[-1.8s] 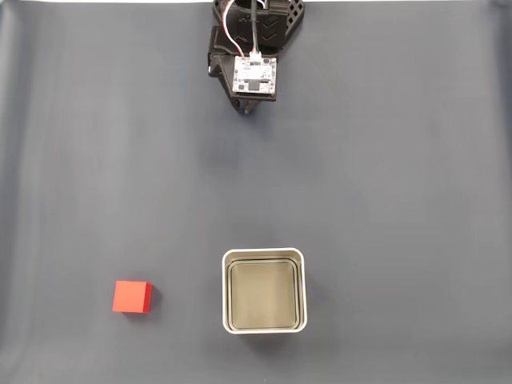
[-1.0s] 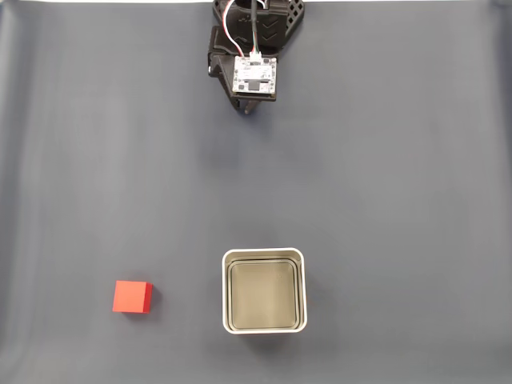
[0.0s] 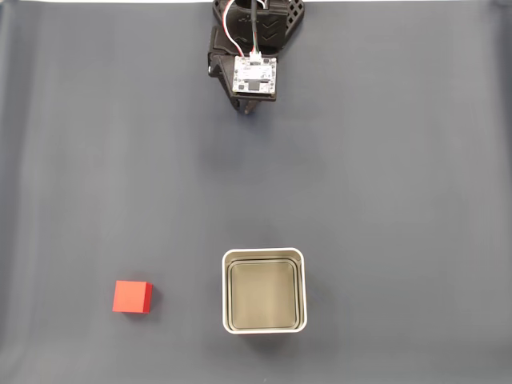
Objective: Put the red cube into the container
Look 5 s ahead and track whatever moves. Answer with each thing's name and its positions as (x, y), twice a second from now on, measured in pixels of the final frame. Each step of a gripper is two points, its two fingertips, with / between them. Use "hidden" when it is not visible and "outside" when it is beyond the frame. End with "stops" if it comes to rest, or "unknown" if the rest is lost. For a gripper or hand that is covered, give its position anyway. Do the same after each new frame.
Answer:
red cube: (133, 297) (133, 297) (133, 297) (133, 297) (133, 297) (133, 297) (133, 297) (133, 297) (133, 297) (135, 296) (147, 290)
black robot gripper: (238, 110)/(246, 112) (238, 110)/(246, 112) (238, 113)/(247, 117) (216, 133)/(227, 138) (168, 157)/(185, 165) (119, 193)/(172, 206) (95, 232)/(179, 246) (89, 265)/(174, 282) (95, 282)/(173, 300) (105, 293)/(175, 311) (120, 289)/(182, 306)

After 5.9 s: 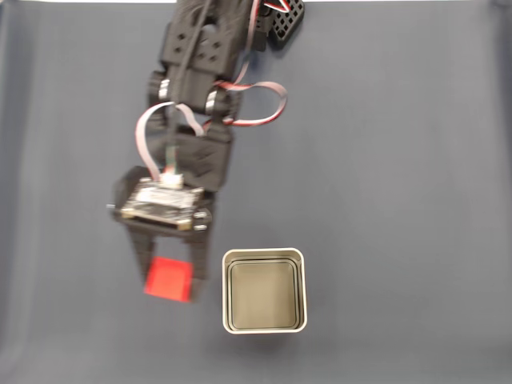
red cube: (169, 279) (274, 278) (267, 278) (265, 288) (262, 298) (260, 306) stops
black robot gripper: (147, 283)/(194, 298) (254, 292)/(298, 296) (246, 291)/(290, 295) (243, 294)/(306, 292) (239, 297)/(322, 289) (237, 289)/(321, 278) (239, 234)/(253, 237) (247, 166)/(259, 168) (248, 147)/(259, 149) (248, 128)/(259, 131) (249, 113)/(258, 116)

